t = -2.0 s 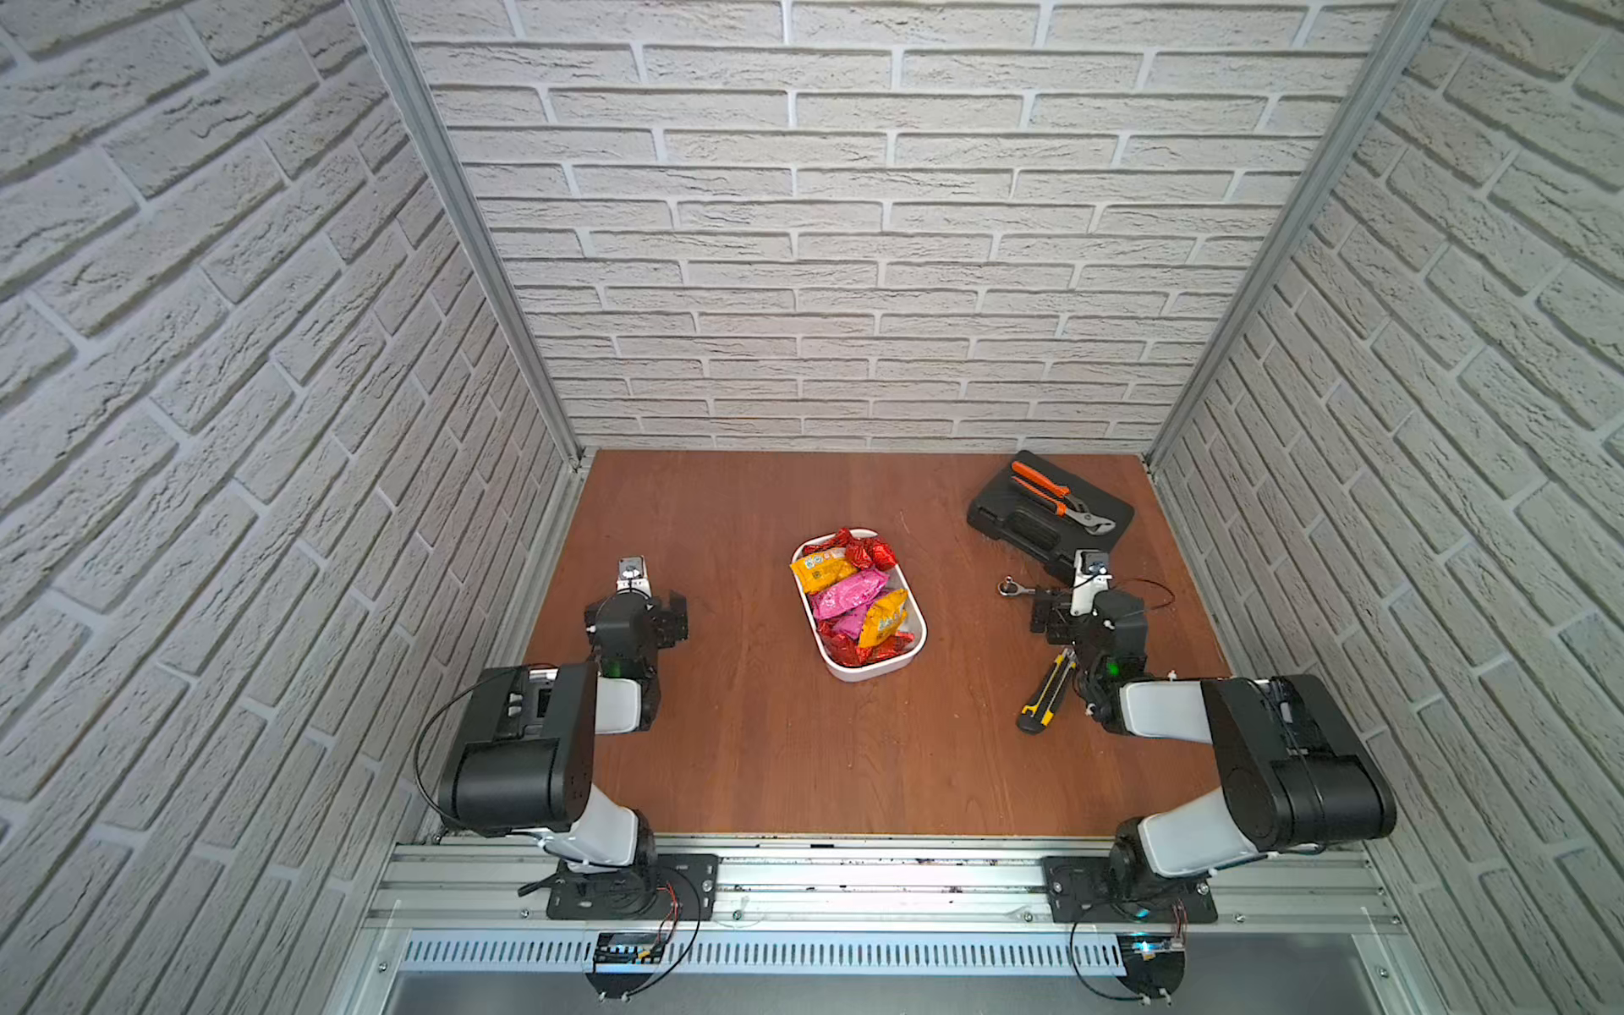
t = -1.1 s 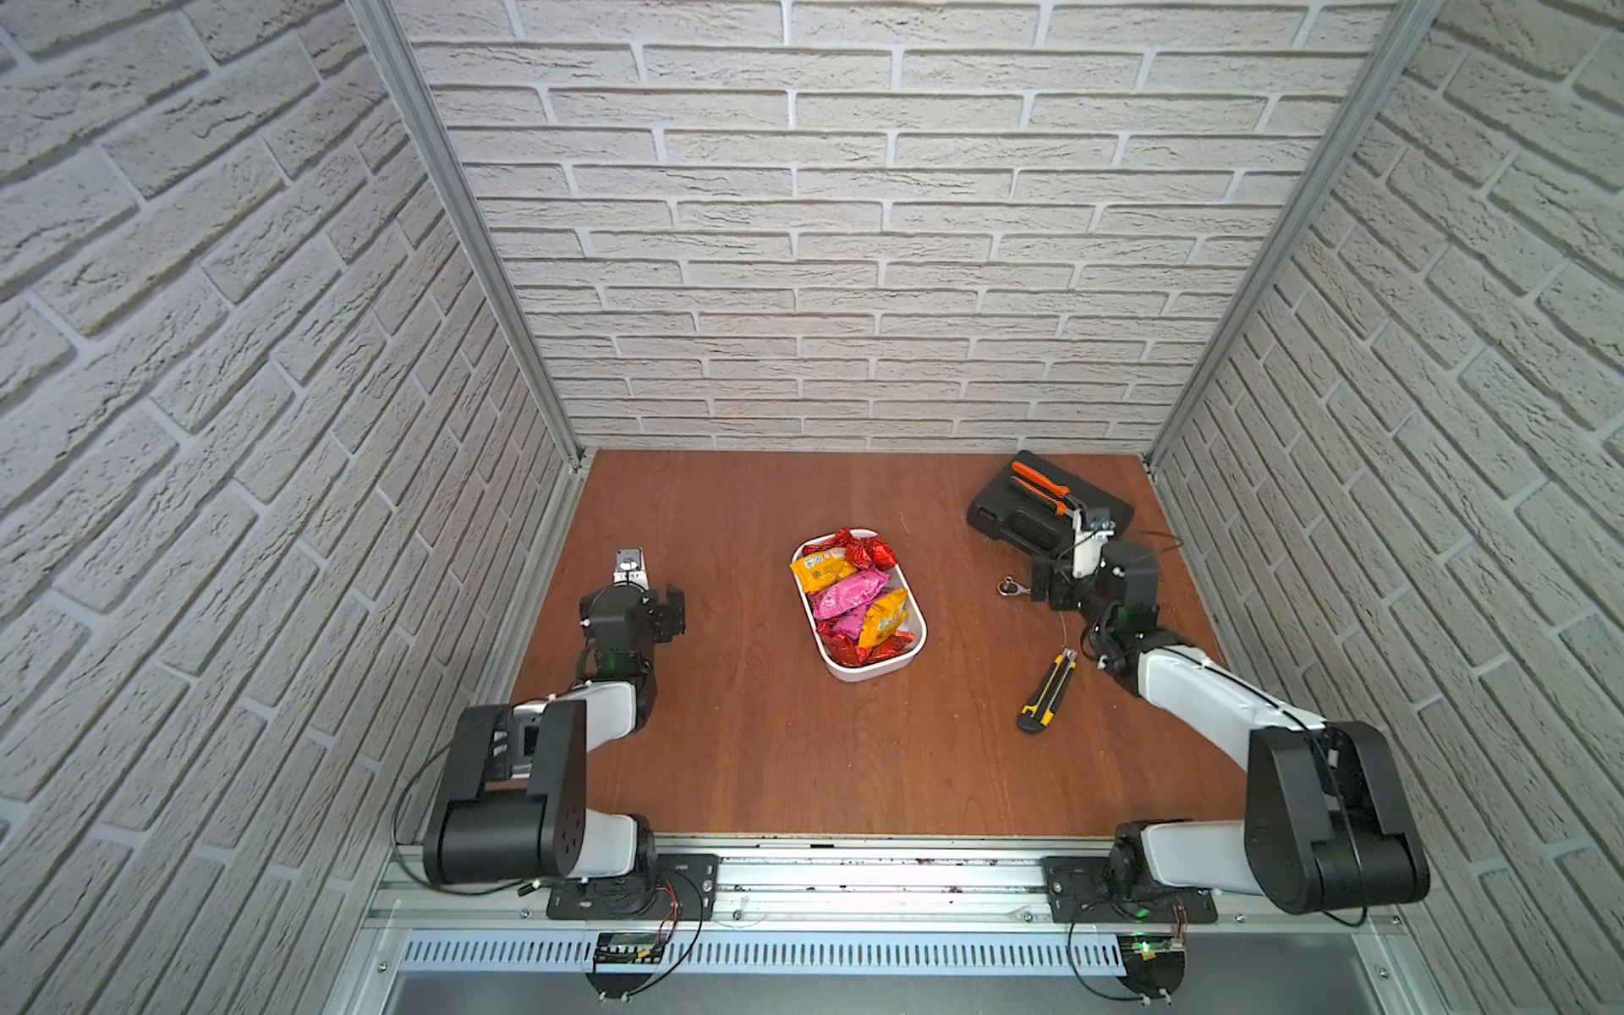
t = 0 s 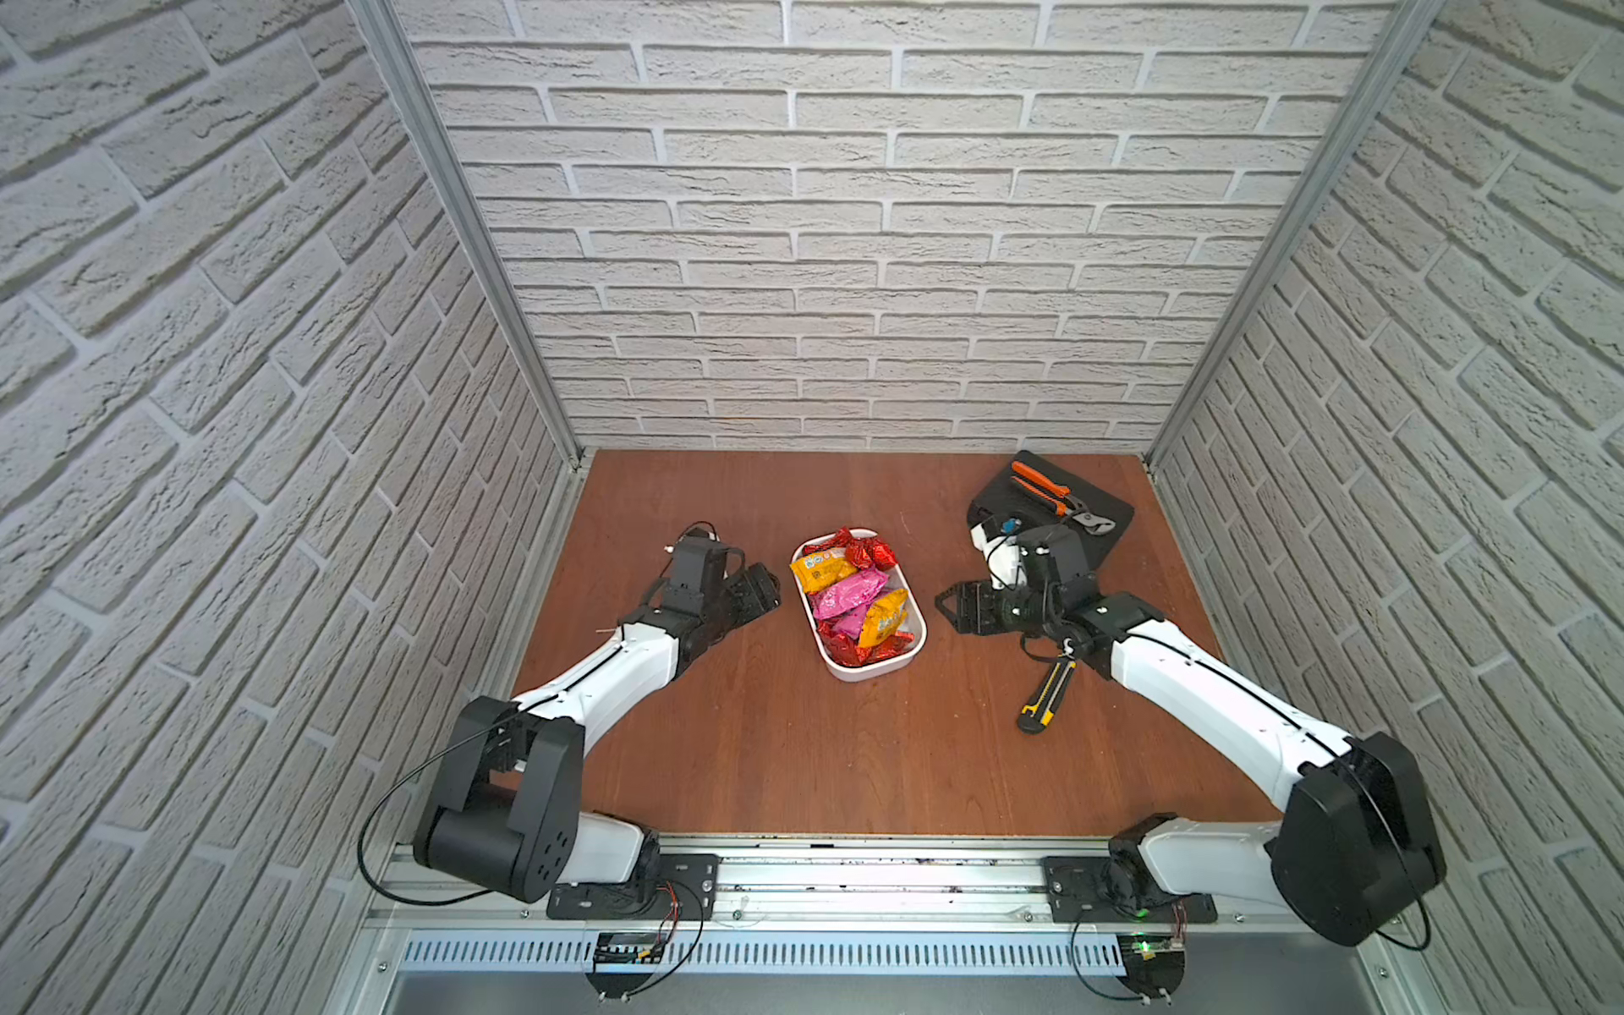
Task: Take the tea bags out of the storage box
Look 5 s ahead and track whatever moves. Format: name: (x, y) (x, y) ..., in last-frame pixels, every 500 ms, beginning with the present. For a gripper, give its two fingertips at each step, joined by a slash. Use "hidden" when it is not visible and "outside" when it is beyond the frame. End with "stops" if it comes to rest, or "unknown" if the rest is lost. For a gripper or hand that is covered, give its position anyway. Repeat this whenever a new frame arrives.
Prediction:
white storage box: (858, 604) (858, 604) (858, 604) (858, 604) (857, 603) (850, 594) (813, 574) (803, 566) stops
yellow tea bag: (883, 617) (883, 617) (883, 617) (886, 618) (896, 603) (898, 589) (888, 621) (887, 665) stops
red tea bag: (868, 652) (868, 652) (868, 652) (868, 649) (867, 646) (860, 637) (831, 604) (825, 594) stops
pink tea bag: (850, 594) (850, 594) (850, 593) (845, 586) (849, 591) (835, 586) (796, 563) stops
pink tea bag: (853, 614) (853, 614) (853, 614) (858, 609) (862, 609) (855, 601) (816, 572) stops
yellow tea bag with white label: (822, 571) (822, 571) (822, 571) (822, 566) (826, 566) (812, 561) (770, 547) (763, 543) stops
red tea bag: (878, 556) (878, 556) (878, 556) (878, 553) (877, 553) (860, 543) (803, 521) stops
red tea bag: (855, 551) (855, 551) (855, 550) (856, 545) (859, 543) (843, 535) (780, 516) stops
pile of red tea bags: (860, 617) (860, 617) (860, 617) (860, 617) (860, 616) (850, 606) (816, 582) (808, 573) stops
robot's left gripper: (735, 608)/(777, 584) (757, 606)/(786, 585) (780, 600)/(806, 582) (790, 605)/(808, 592) (806, 602)/(814, 596) (795, 602)/(798, 599) (754, 592)/(756, 588) (743, 601)/(757, 575) (711, 611)/(728, 577) (689, 651)/(702, 614) (684, 655)/(695, 617)
robot's right gripper: (936, 602)/(972, 599) (883, 584)/(923, 596) (866, 608)/(905, 630) (882, 618)/(890, 622) (902, 604)/(906, 606) (902, 598)/(905, 598) (892, 628)/(895, 628) (890, 669)/(906, 672) (870, 654)/(894, 630) (817, 612)/(827, 586) (812, 598)/(812, 596)

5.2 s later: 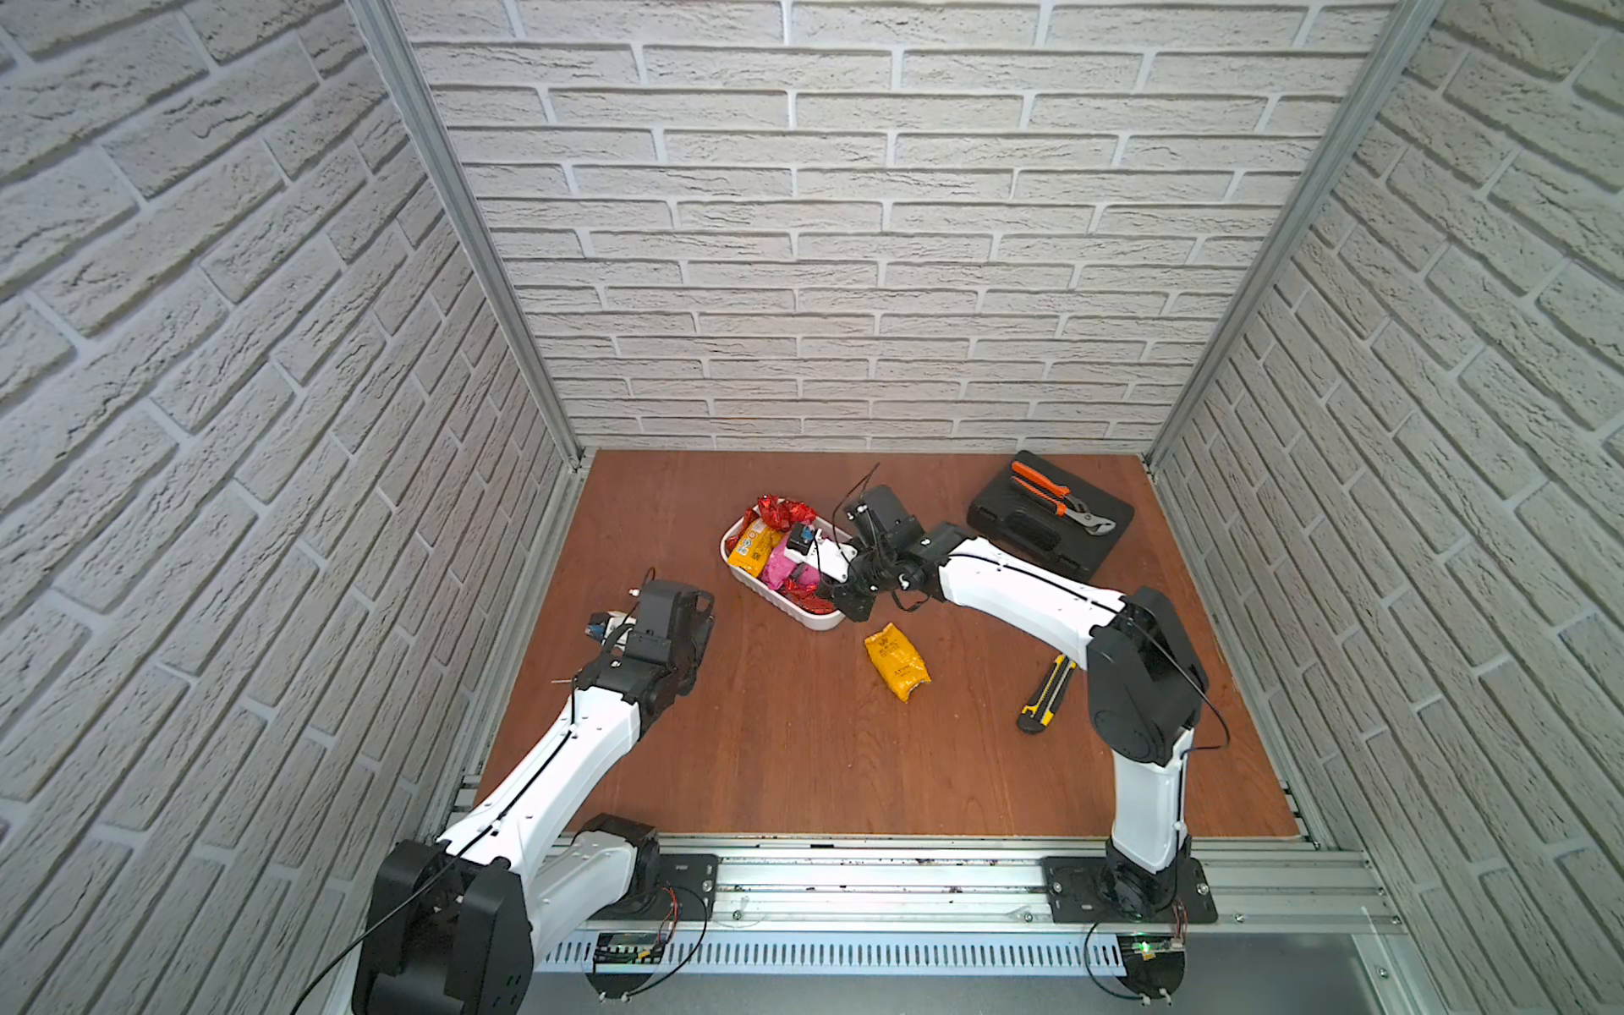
red tea bag: (820, 594) (822, 576) hidden hidden hidden (863, 675) stops
pink tea bag: (789, 556) (789, 553) (789, 553) (789, 553) (789, 553) (789, 554) (789, 558) (791, 558) (815, 547) (855, 529) (868, 533)
robot's left gripper: (684, 655)/(695, 617) (689, 647)/(704, 611) (688, 646)/(704, 611) (689, 592)/(724, 567) (743, 561)/(791, 579) (757, 545)/(795, 565) (771, 548)/(802, 564) (787, 553)/(793, 556) (807, 531)/(811, 531) (855, 530)/(857, 529) (866, 538)/(866, 537)
robot's right gripper: (818, 594)/(818, 592) (849, 641)/(850, 638) (854, 687)/(855, 685) (821, 711)/(836, 678) (867, 600)/(892, 590) (905, 598)/(931, 594) (910, 600)/(936, 597) (919, 601)/(944, 597) (920, 598)/(950, 596) (886, 556)/(908, 554) (887, 546)/(904, 547)

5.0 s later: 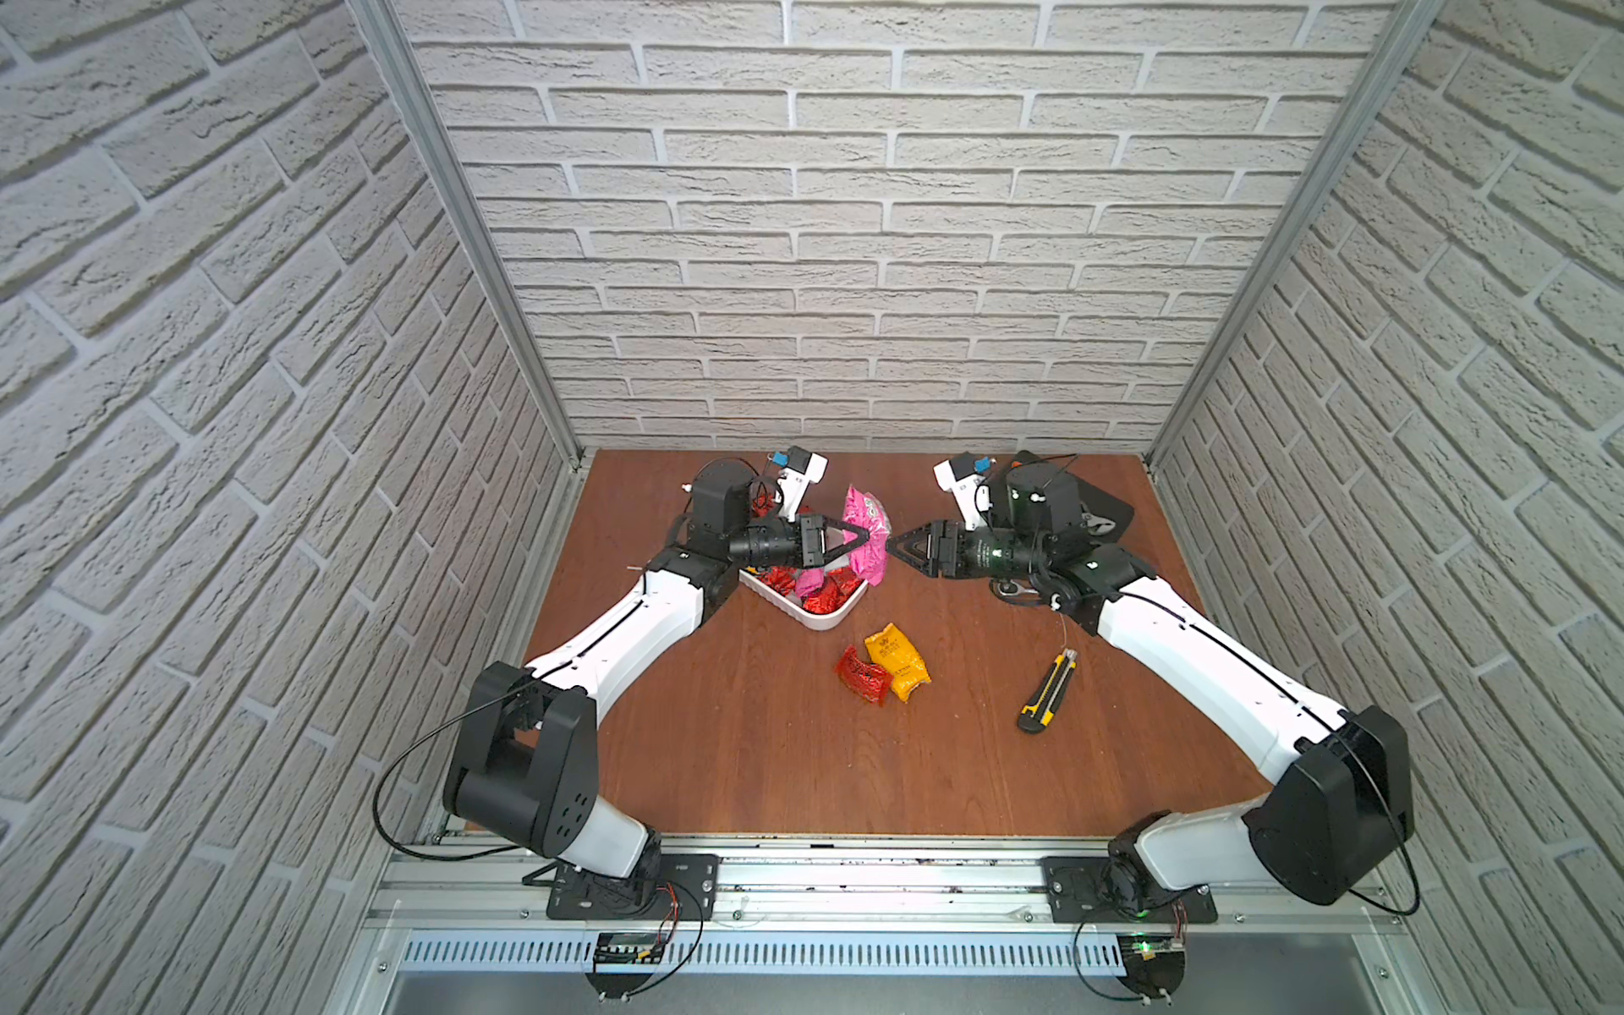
pink tea bag: (868, 533) (869, 535) (882, 548) (933, 601) (963, 637) stops
pink tea bag: (812, 571) (812, 571) (812, 571) (812, 571) (812, 571) (812, 571) (812, 571) (816, 572) (820, 608) (816, 665) (817, 680)
robot's left gripper: (866, 538)/(866, 537) (870, 542)/(870, 542) (855, 541)/(877, 540) (762, 563)/(801, 550) (785, 561)/(824, 561) (800, 564)/(817, 565) (800, 558)/(831, 557) (816, 555)/(817, 555) (831, 549)/(832, 549) (821, 676)/(822, 677) (807, 662)/(839, 674)
robot's right gripper: (887, 546)/(904, 547) (884, 541)/(896, 542) (885, 538)/(886, 539) (965, 613)/(968, 613) (961, 635)/(981, 637) (970, 597)/(996, 600) (970, 593)/(996, 596) (973, 589)/(998, 592) (968, 580)/(992, 582) (939, 602)/(960, 605) (945, 609)/(965, 611)

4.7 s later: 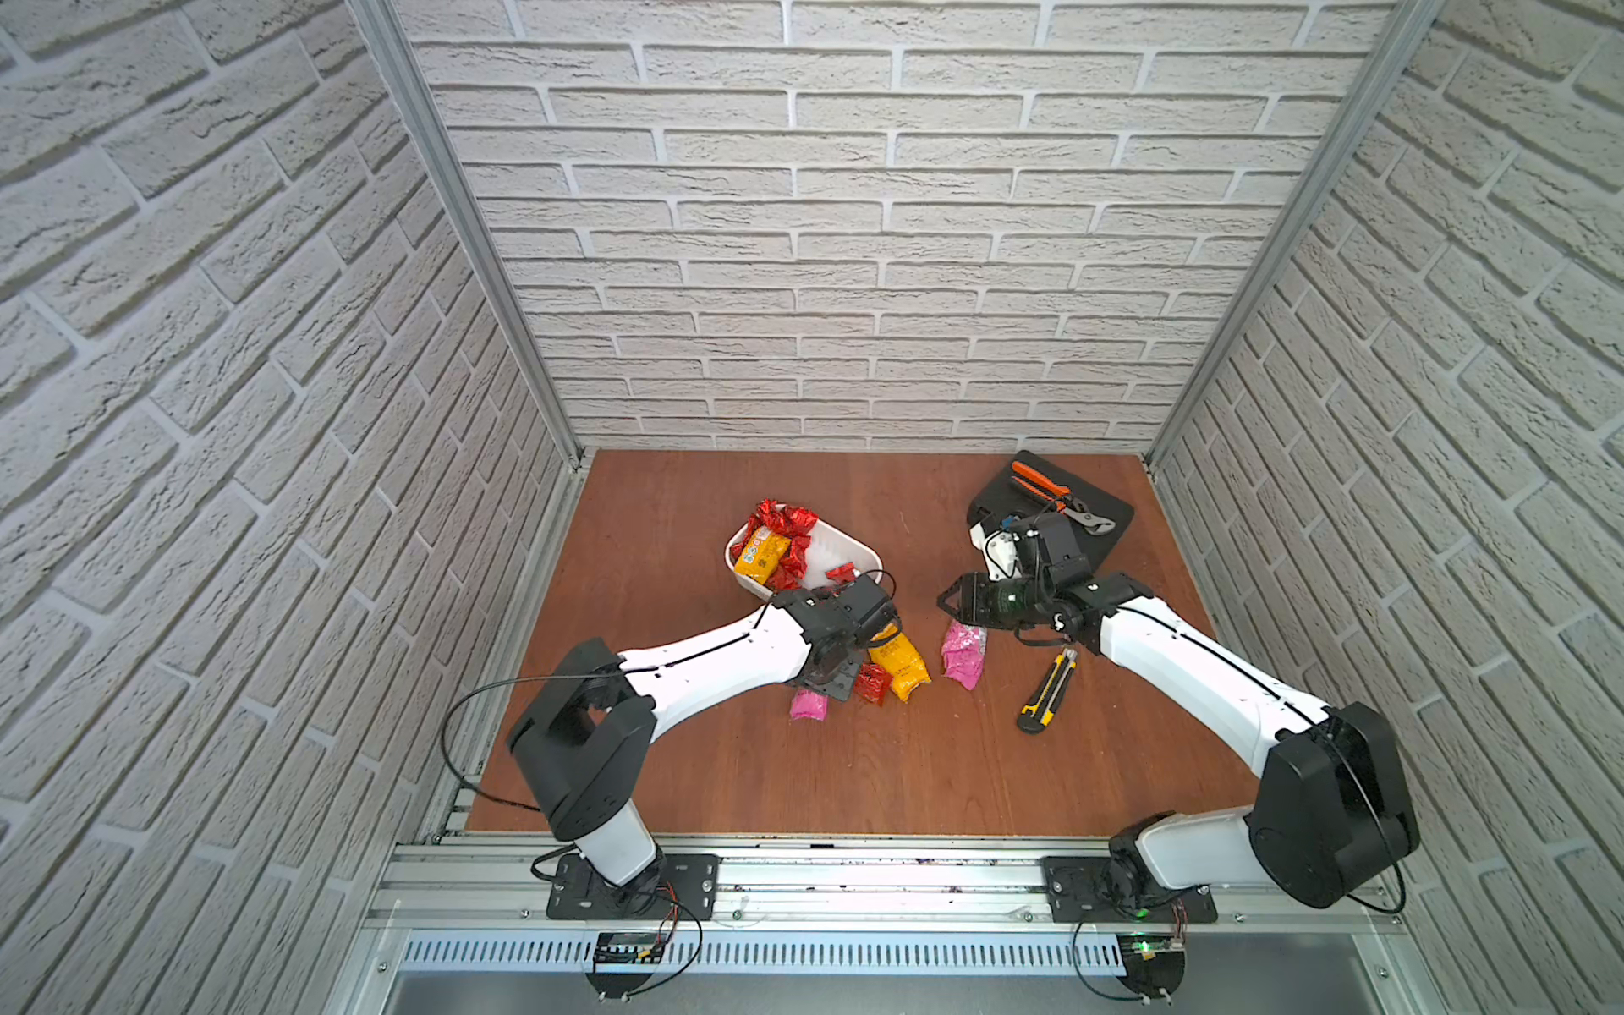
yellow tea bag with white label: (761, 553) (761, 553) (761, 553) (761, 553) (757, 551) (754, 548) (762, 550) (788, 557) (878, 578) (914, 605) (921, 614)
robot's left gripper: (817, 673)/(818, 673) (804, 644)/(847, 658) (686, 589)/(724, 565) (666, 595)/(694, 561) (677, 592)/(704, 560) (678, 594)/(706, 564) (672, 596)/(702, 567) (669, 595)/(701, 569) (696, 594)/(730, 572) (735, 596)/(759, 571) (749, 610)/(767, 586)
robot's right gripper: (938, 603)/(958, 606) (949, 603)/(970, 605) (900, 594)/(923, 594) (776, 578)/(802, 583) (756, 573)/(781, 584) (751, 564)/(766, 572) (765, 573)/(767, 574) (792, 577)/(794, 578) (899, 600)/(901, 600) (931, 622)/(932, 622) (933, 624)/(945, 622)

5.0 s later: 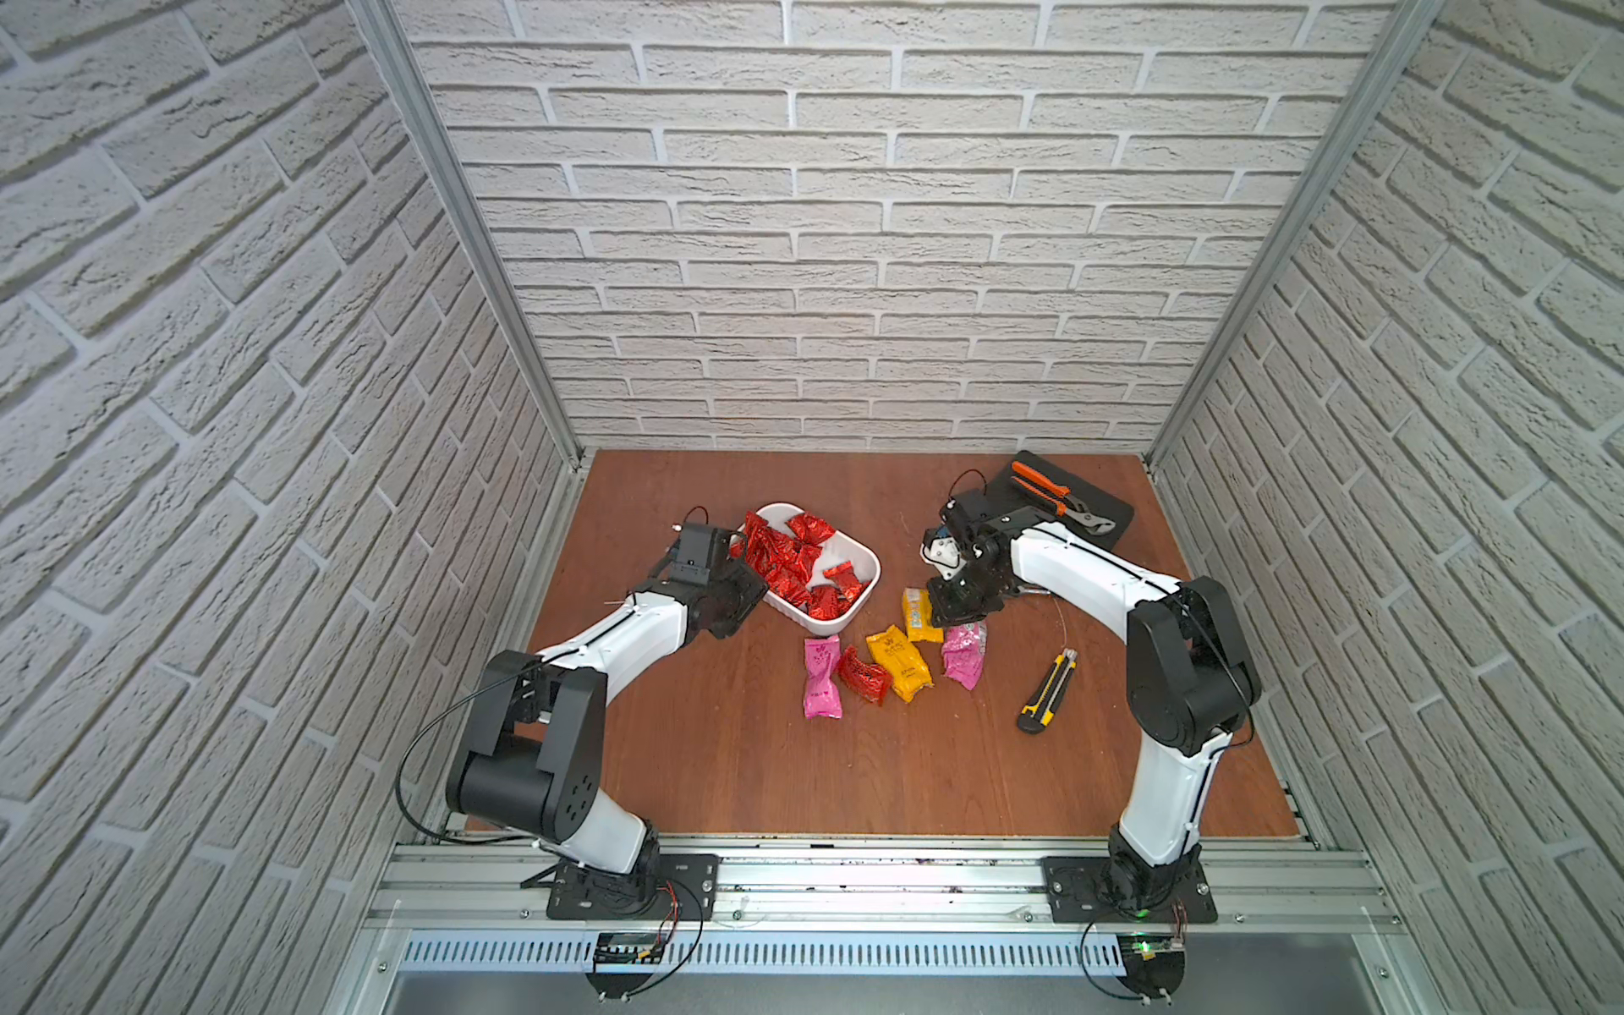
white storage box: (802, 568) (804, 568) (803, 570) (783, 569) (766, 581) (759, 588) (752, 595) (751, 596) (749, 594) (742, 582) (741, 579)
red tea bag: (809, 528) (809, 528) (808, 530) (794, 530) (787, 543) (781, 551) (775, 559) (774, 561) (772, 559) (775, 542) (835, 585)
red tea bag: (766, 540) (766, 540) (766, 540) (751, 537) (741, 540) (741, 546) (741, 552) (741, 553) (739, 551) (730, 543) (728, 540)
pile of red tea bags: (799, 573) (799, 573) (797, 575) (778, 574) (761, 586) (754, 593) (747, 600) (746, 601) (744, 599) (739, 587) (738, 584)
robot's left gripper: (748, 609)/(766, 585) (758, 602)/(772, 582) (756, 596)/(764, 586) (734, 585)/(738, 580) (713, 584)/(717, 581) (700, 585)/(704, 583) (701, 583)/(705, 582) (702, 583)/(706, 582) (700, 582)/(704, 581) (691, 571)/(695, 569) (679, 565)/(708, 555)
robot's right gripper: (934, 624)/(943, 622) (941, 607)/(964, 604) (924, 613)/(943, 608) (913, 601)/(931, 596) (869, 587)/(886, 580) (800, 577)/(821, 568) (773, 571)/(794, 564) (780, 572)/(796, 567) (780, 565)/(782, 565) (782, 545)/(784, 545) (848, 581)/(850, 581)

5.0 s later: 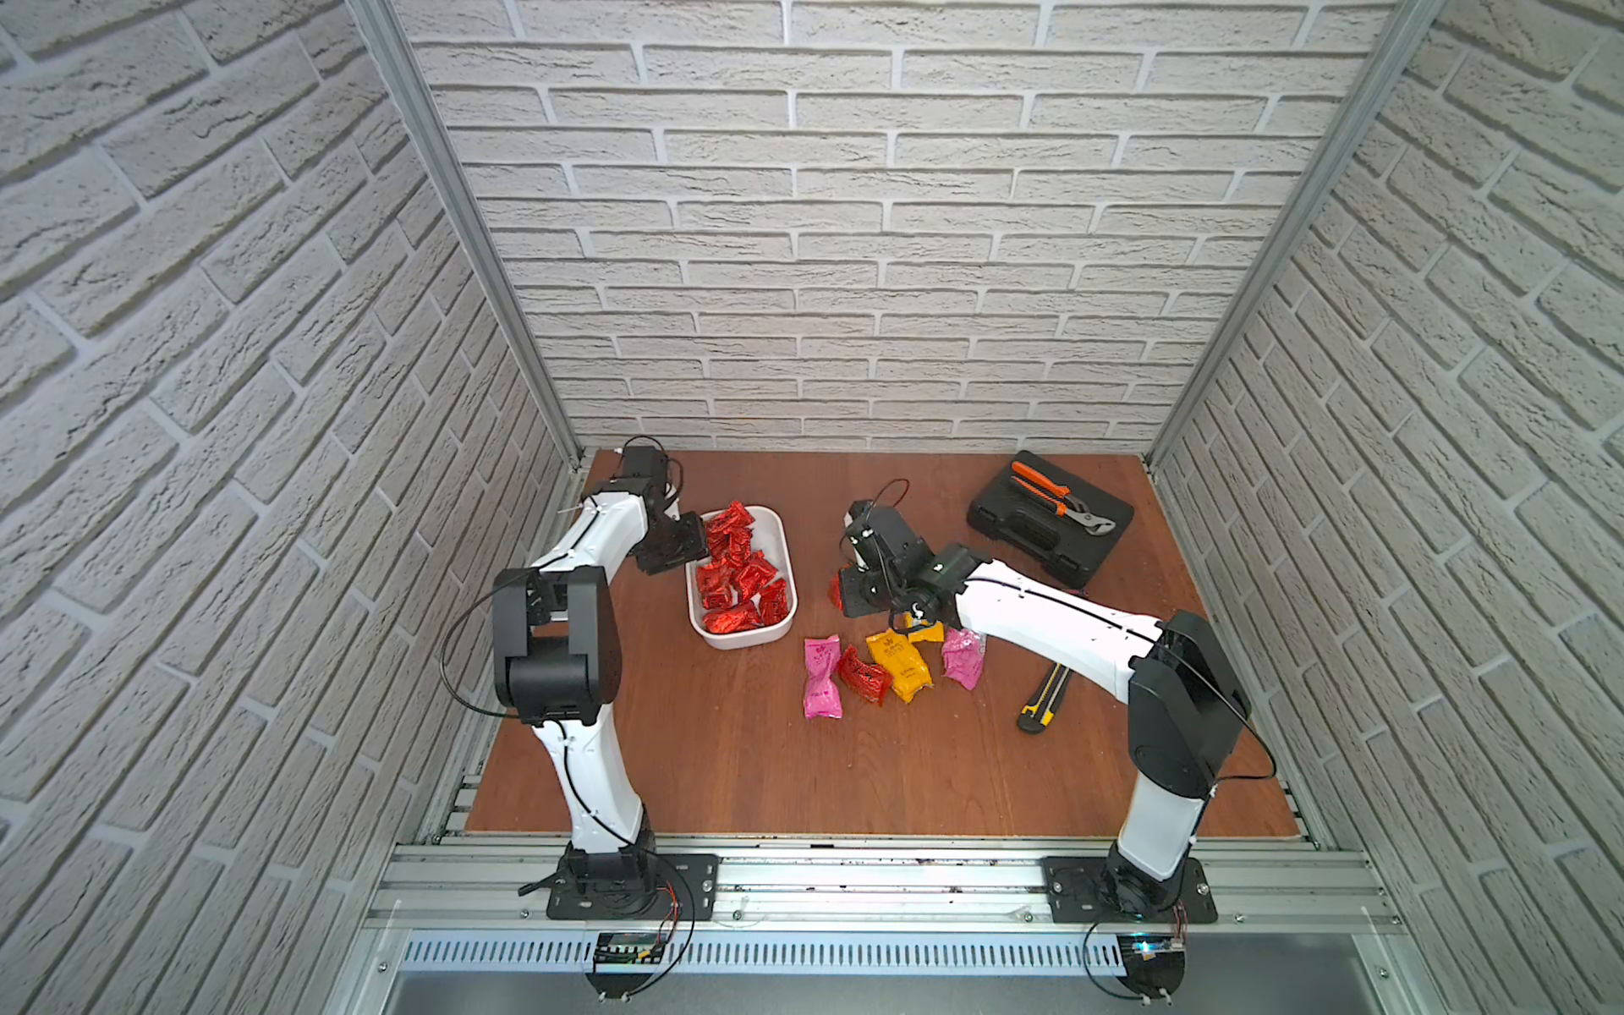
red tea bag: (840, 589) (853, 594) (861, 602) stops
red tea bag: (728, 540) (728, 540) (728, 544) (728, 546) (728, 546) (726, 542) (761, 548) (793, 555) (804, 574) (813, 593) (817, 602)
robot's left gripper: (678, 564)/(708, 553) (690, 534)/(725, 521) (710, 541)/(754, 532) (721, 541)/(756, 536) (737, 538)/(747, 537) (734, 521)/(736, 521) (779, 525)/(780, 525) (792, 532)/(794, 531) (788, 534)/(789, 533) (780, 541)/(791, 532) (700, 549)/(733, 531)
robot's right gripper: (850, 586)/(852, 585) (860, 587)/(862, 587) (874, 591)/(901, 591) (890, 576)/(918, 575) (896, 579)/(923, 579) (894, 572)/(921, 571) (817, 554)/(842, 554) (796, 554)/(814, 556) (795, 552)/(817, 552) (797, 551)/(800, 551) (821, 585)/(824, 586)

